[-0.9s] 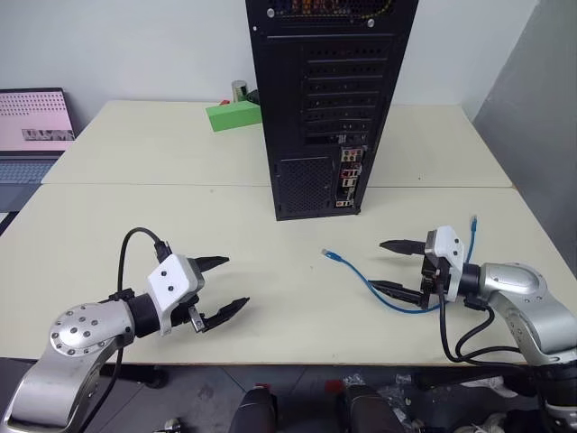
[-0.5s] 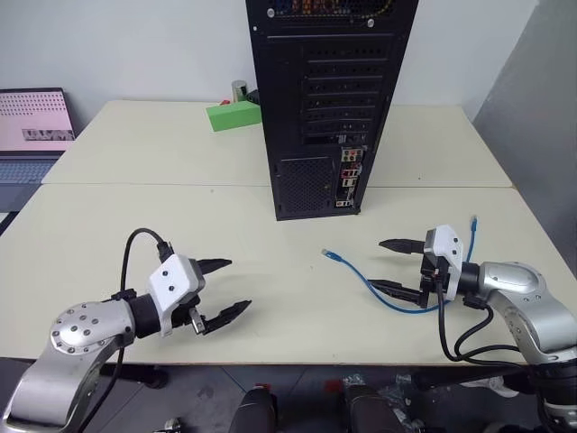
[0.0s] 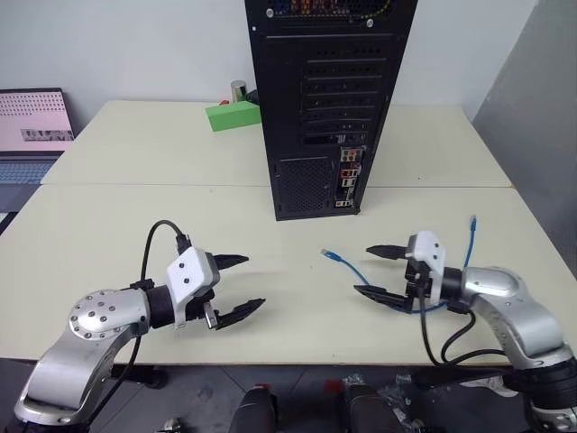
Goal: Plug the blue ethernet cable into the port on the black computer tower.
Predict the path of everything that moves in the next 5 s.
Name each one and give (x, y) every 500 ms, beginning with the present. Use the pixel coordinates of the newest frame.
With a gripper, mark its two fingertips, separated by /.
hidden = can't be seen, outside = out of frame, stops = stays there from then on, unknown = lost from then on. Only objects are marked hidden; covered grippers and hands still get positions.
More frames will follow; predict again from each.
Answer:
blue ethernet cable: (412, 277) (412, 277) (413, 277) (407, 280) (394, 283) (389, 285) (390, 285) (391, 286) (392, 280) stops
left gripper: (249, 258)/(265, 299) (254, 257)/(268, 299) (254, 255)/(269, 297) (264, 256)/(275, 293) (283, 266)/(288, 295) (295, 277)/(295, 290) (294, 281)/(294, 289) (303, 277)/(300, 287) (306, 267)/(303, 277) (308, 263)/(305, 272) (305, 258)/(304, 272)
right gripper: (366, 250)/(353, 287) (348, 249)/(334, 277) (338, 252)/(331, 265) (328, 261)/(325, 267) (311, 271)/(309, 279) (305, 277)/(303, 286) (331, 263)/(332, 290) (327, 257)/(322, 288) (317, 259)/(309, 286) (310, 264)/(306, 278) (313, 263)/(310, 270)

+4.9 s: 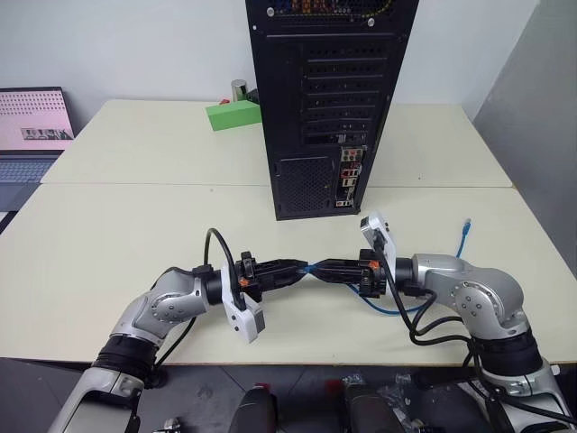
blue ethernet cable: (392, 280) (394, 277) (402, 254) (403, 243) (401, 242) (400, 242) (400, 242) (399, 243) (399, 243) (397, 241) (391, 236)
left gripper: (308, 263)/(306, 272) (289, 237)/(298, 271) (282, 205)/(303, 234) (277, 189)/(304, 215) (275, 187)/(302, 212) (273, 185)/(299, 210) (273, 185)/(299, 210) (273, 185)/(299, 210) (273, 185)/(300, 210) stops
right gripper: (312, 265)/(309, 272) (316, 256)/(314, 262) (345, 209)/(341, 213) (354, 185)/(349, 188) (349, 180)/(345, 184) (348, 180)/(343, 183) (349, 179)/(344, 182) (348, 180)/(343, 183) (348, 180)/(343, 184) (344, 178)/(340, 182) (337, 174)/(333, 178)

